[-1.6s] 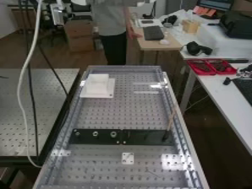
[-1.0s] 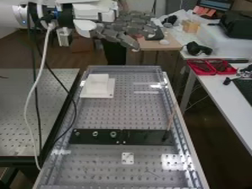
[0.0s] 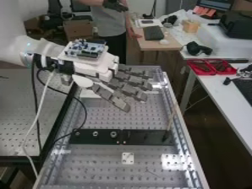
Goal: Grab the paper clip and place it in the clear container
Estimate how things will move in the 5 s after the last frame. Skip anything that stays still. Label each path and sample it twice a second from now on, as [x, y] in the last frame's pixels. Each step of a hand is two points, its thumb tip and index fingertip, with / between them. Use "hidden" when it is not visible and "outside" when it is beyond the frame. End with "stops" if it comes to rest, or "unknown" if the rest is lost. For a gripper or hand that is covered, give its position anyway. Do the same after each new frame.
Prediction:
five-fingered robot hand: [134, 77]/[151, 76] [136, 94]/[147, 97] [138, 111]/[144, 117] [139, 126]/[142, 134] [140, 139]/[142, 145] [142, 141]/[144, 145] [142, 144]/[145, 147] [143, 146]/[145, 149] [143, 147]/[145, 150] [143, 147]/[145, 150] [142, 144]/[145, 148]
human hand in black glove on the left: [121, 6]/[128, 9] [124, 13]/[130, 16] [127, 21]/[132, 24] [129, 27]/[133, 30] [130, 31]/[134, 34] [132, 33]/[136, 36] [132, 35]/[136, 37] [133, 36]/[137, 38] [133, 36]/[137, 38] [133, 36]/[137, 38] [133, 34]/[137, 35]

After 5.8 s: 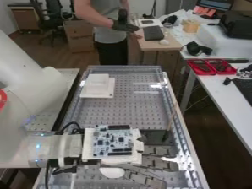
five-fingered robot hand: [142, 139]/[144, 143] [138, 92]/[141, 95] [143, 53]/[145, 51] [146, 25]/[149, 23] [152, 28]/[155, 27] [157, 51]/[160, 50] [158, 76]/[161, 75] [156, 81]/[163, 77] [155, 69]/[164, 66] [152, 56]/[163, 51] [149, 40]/[161, 36]
human hand in black glove on the left: [132, 27]/[136, 29] [132, 11]/[136, 11] [132, 2]/[137, 2] outside [136, 3]/[140, 3] [138, 14]/[142, 15] [138, 20]/[142, 20] [136, 20]/[143, 21] [135, 6]/[141, 7] outside outside
bare human hand on the right: [132, 39]/[142, 37] [132, 40]/[142, 37] [132, 40]/[142, 37] [132, 39]/[142, 37] [132, 39]/[142, 37] [132, 39]/[141, 37] [131, 38]/[141, 37] [131, 38]/[141, 37] [140, 35]/[149, 33] outside outside

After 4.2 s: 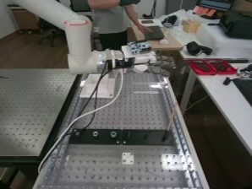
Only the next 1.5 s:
five-fingered robot hand: [155, 65]/[165, 61] [151, 49]/[162, 45] [147, 34]/[160, 29] [144, 22]/[157, 17]

